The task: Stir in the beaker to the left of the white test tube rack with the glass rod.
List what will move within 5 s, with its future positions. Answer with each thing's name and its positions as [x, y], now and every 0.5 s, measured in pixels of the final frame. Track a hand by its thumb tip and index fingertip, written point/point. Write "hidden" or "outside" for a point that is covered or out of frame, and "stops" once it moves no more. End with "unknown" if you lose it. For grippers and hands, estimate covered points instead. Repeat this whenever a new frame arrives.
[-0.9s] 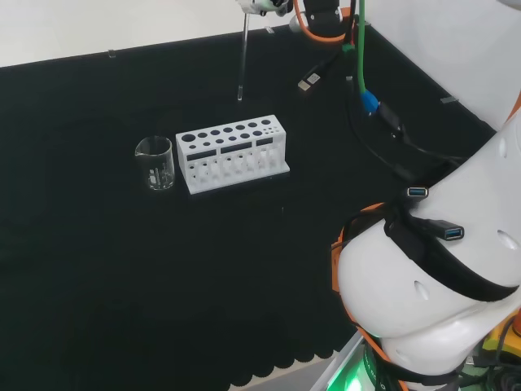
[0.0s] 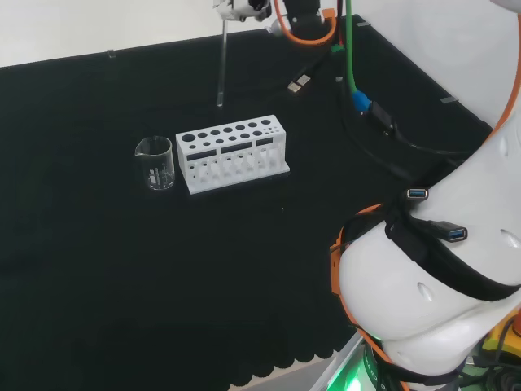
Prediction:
glass rod: [223, 50] [182, 61] [154, 72] [146, 80] [142, 86] [143, 93] [147, 96] [150, 99] [154, 103] [152, 106] [149, 110]
five-fingered robot hand: [226, 15]/[218, 7] [183, 24]/[175, 14] [152, 34]/[145, 24] [144, 41]/[136, 33] [139, 48]/[131, 40] [140, 55]/[132, 47] [144, 59]/[135, 51] [147, 62]/[138, 55] [151, 65]/[142, 59] [148, 70]/[139, 64] [146, 76]/[136, 70]

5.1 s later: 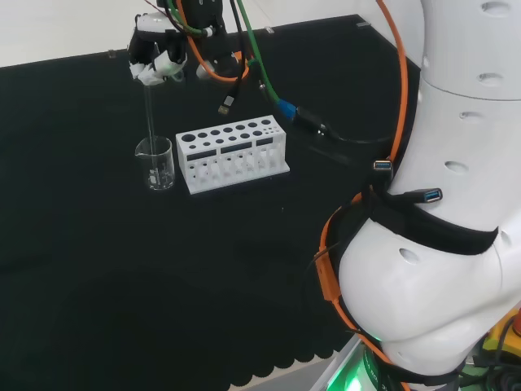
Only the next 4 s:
glass rod: [149, 111] [151, 103] [164, 102] [156, 115] [155, 110] [153, 106] [149, 107] [145, 109] [141, 110]
five-fingered robot hand: [146, 77]/[136, 71] [148, 67]/[138, 61] [161, 69]/[152, 63] [154, 80]/[144, 75] [151, 76]/[142, 70] [149, 72]/[139, 65] [145, 73]/[135, 67] [140, 75]/[131, 70] [136, 77]/[126, 72]

